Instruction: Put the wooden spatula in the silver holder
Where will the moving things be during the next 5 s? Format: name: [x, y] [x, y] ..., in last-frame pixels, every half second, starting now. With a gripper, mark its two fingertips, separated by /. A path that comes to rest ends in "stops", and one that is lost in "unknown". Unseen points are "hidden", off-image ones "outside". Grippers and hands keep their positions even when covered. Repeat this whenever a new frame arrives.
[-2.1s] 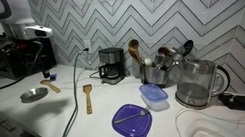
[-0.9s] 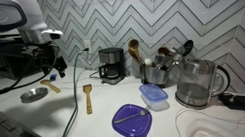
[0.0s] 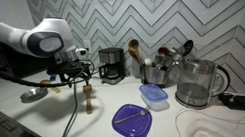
flat wooden spatula: [88, 98] [88, 98] [88, 98] [88, 98] [88, 98] [85, 92] [76, 64] [82, 44] [92, 37] [111, 31] [139, 25]
gripper: [87, 85]/[72, 87] [92, 88]/[77, 91] [91, 90]/[77, 94] [91, 93]/[82, 95] [90, 93]/[86, 95] [86, 87]/[83, 88] [74, 58]/[70, 59] [90, 30]/[85, 31] [92, 28]/[88, 29] [117, 24]/[113, 25] [141, 7]/[137, 8]

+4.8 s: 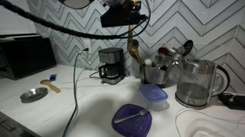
flat wooden spatula: [131, 25] [152, 24] [165, 29] [166, 39] [165, 45] [164, 51] [164, 55] [166, 57] stops
gripper: [134, 16]/[130, 16] [154, 6]/[150, 7] [169, 29]/[165, 29] [166, 37]/[163, 37] [166, 43]/[162, 43] [164, 51]/[161, 51] [165, 54]/[158, 53] [165, 41]/[151, 40] [162, 38]/[147, 38] [158, 48]/[141, 47] [135, 36]/[117, 34]

